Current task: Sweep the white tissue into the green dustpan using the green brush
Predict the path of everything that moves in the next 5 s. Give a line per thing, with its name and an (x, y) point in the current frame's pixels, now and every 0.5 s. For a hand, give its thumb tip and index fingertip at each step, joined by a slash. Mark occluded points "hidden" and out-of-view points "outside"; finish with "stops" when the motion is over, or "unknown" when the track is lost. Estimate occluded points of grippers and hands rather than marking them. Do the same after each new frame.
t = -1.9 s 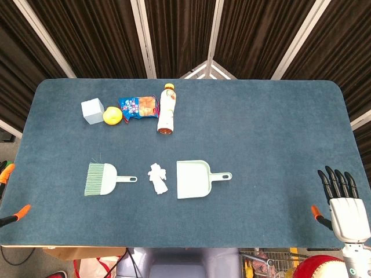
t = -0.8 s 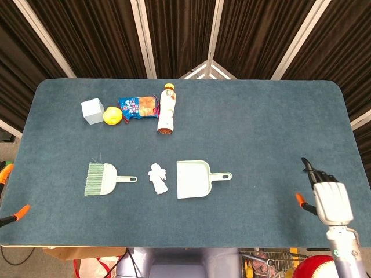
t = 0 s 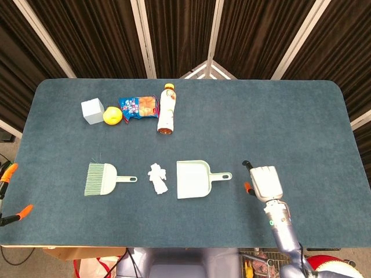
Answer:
green dustpan: (199, 179) (199, 179) (199, 179) (199, 179) (200, 178) (202, 176) (204, 175) (208, 174) (213, 172) (215, 169) (215, 173)
left hand: (32, 206)/(17, 164) (33, 205)/(18, 164) (32, 204)/(17, 163) (32, 204)/(17, 163) (33, 204)/(17, 163) (39, 201)/(25, 162) (60, 186)/(54, 158) (88, 176)/(87, 159) (115, 179)/(116, 165) (123, 182)/(124, 169) (125, 185)/(126, 174)
right hand: (246, 184)/(243, 163) (232, 185)/(230, 166) (230, 186)/(228, 169) (226, 186)/(225, 170) (225, 182)/(224, 170) (228, 179)/(227, 167) (231, 177)/(229, 166) (234, 176)/(232, 164) (238, 173)/(236, 162) stops

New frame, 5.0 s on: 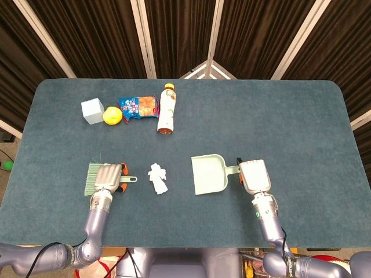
green brush: (107, 179) (112, 178) (132, 174) (154, 175) (178, 174) (193, 162) (176, 153) (177, 167) (195, 173) (211, 169) (190, 159)
green dustpan: (215, 173) (213, 173) (209, 176) (211, 177) (211, 178) (212, 178) (210, 179) (210, 180) (212, 180) stops
white tissue: (158, 178) (158, 178) (158, 178) (160, 179) (173, 179) (192, 179) (195, 180) (195, 181) (202, 182) (214, 180) (210, 180)
left hand: (125, 185)/(126, 174) (129, 182)/(130, 174) (145, 175)/(146, 167) (167, 175)/(167, 167) (188, 175)/(188, 165) (199, 166)/(200, 155) (181, 157)/(181, 147) (183, 169)/(184, 160) (202, 175)/(202, 166) (215, 172)/(216, 163) (193, 165)/(194, 155)
right hand: (241, 174)/(239, 163) (238, 175)/(237, 164) (234, 177)/(230, 164) (236, 177)/(232, 163) (236, 178)/(232, 164) (238, 178)/(234, 165) (235, 179)/(232, 166) (235, 181)/(232, 167) (237, 180)/(234, 166) (238, 179)/(235, 165) (240, 180)/(237, 167)

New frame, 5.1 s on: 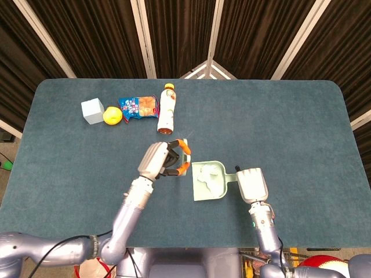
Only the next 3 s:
green brush: (185, 158) (159, 147) (130, 142) (105, 149) (108, 163) (122, 171) (122, 171)
left hand: (188, 163)/(190, 153) (161, 153)/(162, 143) (132, 152)/(134, 142) (98, 155)/(100, 144) (103, 170)/(108, 149) (110, 178)/(116, 138) (93, 183)/(94, 141)
right hand: (241, 181)/(237, 167) (241, 184)/(235, 158) (249, 184)/(241, 157) (251, 184)/(244, 156) (252, 184)/(245, 156) (258, 186)/(251, 156) (263, 188)/(258, 156)

